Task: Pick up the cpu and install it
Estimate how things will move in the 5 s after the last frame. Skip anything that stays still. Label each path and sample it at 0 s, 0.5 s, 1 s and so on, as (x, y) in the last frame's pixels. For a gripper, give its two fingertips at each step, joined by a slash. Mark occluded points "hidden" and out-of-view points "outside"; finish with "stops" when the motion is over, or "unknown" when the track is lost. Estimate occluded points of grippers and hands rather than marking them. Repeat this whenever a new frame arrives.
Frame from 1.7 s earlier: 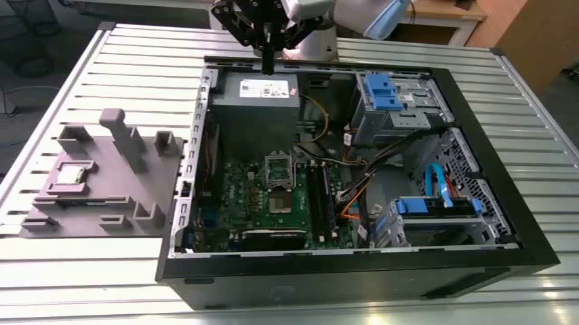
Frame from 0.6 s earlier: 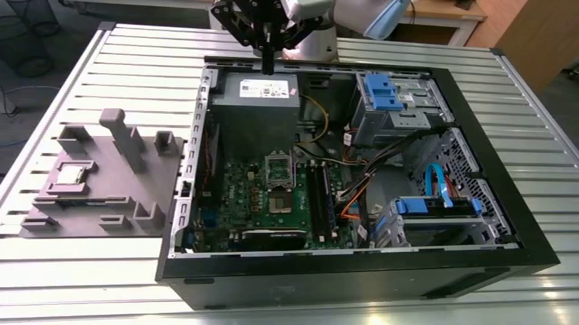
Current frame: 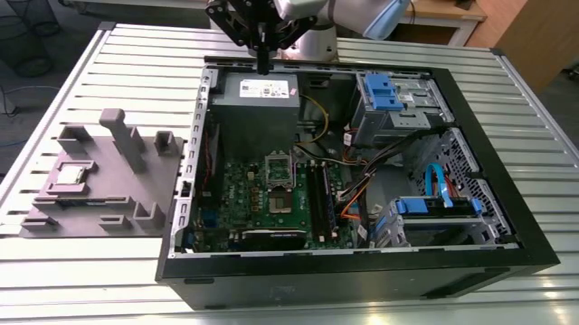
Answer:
gripper: (265, 75)/(265, 74) (258, 74)/(258, 74) (253, 74)/(253, 74) (252, 74)/(252, 74) (252, 74)/(251, 74) (251, 74)/(250, 74) (249, 74)/(248, 74) (247, 74)/(246, 74) stops

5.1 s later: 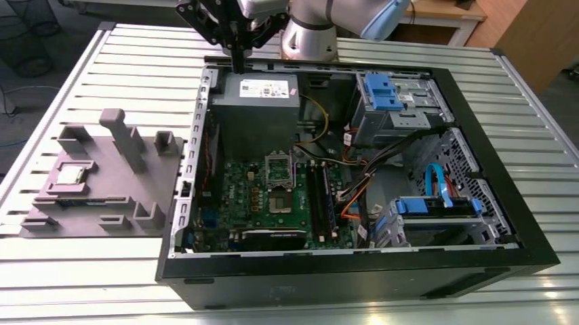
gripper: (242, 74)/(241, 74) (239, 74)/(238, 74) (236, 74)/(236, 74) (234, 74)/(233, 74) (229, 74)/(229, 74) (224, 74)/(223, 74) (216, 74)/(216, 74) (207, 74)/(206, 74) (198, 74)/(197, 73) (187, 73)/(187, 73) (176, 73)/(175, 73)

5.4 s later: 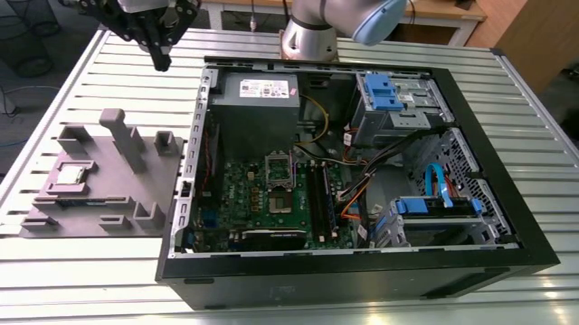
gripper: (165, 73)/(165, 73) (152, 73)/(151, 73) (140, 73)/(140, 73) (130, 73)/(129, 73) (118, 74)/(117, 74) (104, 74)/(103, 74) (92, 75)/(91, 75) (80, 76)/(79, 76) (70, 78)/(69, 78) (62, 80)/(61, 79) (56, 80)/(55, 80)

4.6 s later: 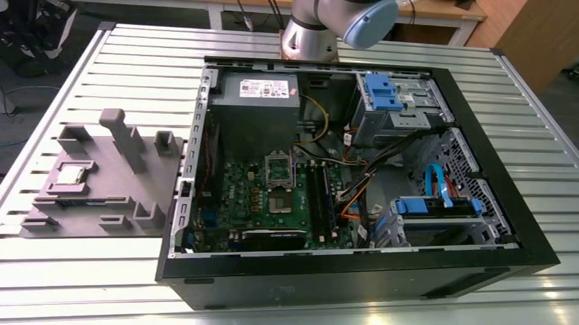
gripper: (60, 80)/(59, 80) (56, 80)/(55, 80) (56, 80)/(55, 80) (55, 83)/(55, 83) (55, 90)/(55, 90) (56, 97)/(55, 97) (54, 103)/(54, 103) (52, 109)/(51, 109) (50, 115)/(49, 115) (48, 120)/(48, 120) (44, 123)/(44, 123)

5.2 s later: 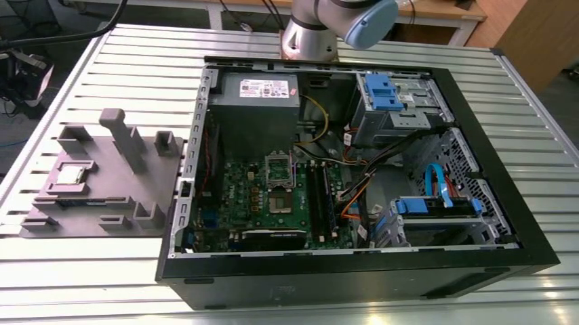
gripper: (43, 125)/(42, 125) (42, 130)/(41, 130) (42, 132)/(41, 132) (42, 132)/(41, 132) (43, 133)/(43, 133) (45, 135)/(44, 135) (47, 138)/(46, 138) (48, 140)/(47, 139) stops

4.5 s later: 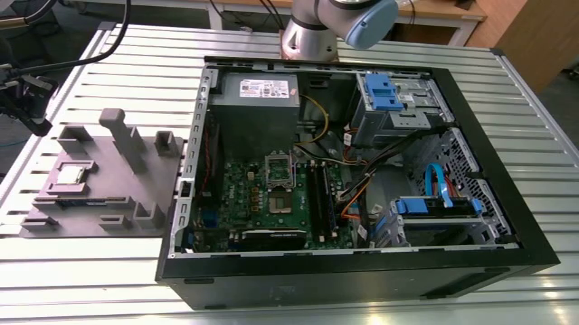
gripper: (49, 140)/(48, 140) (50, 141)/(49, 141) (51, 142)/(50, 142) (51, 142)/(50, 142) (53, 145)/(52, 144) (53, 145)/(52, 145) (54, 146)/(53, 146) (56, 150)/(56, 150) (57, 154)/(57, 154) (58, 158)/(57, 158) (60, 162)/(60, 162)

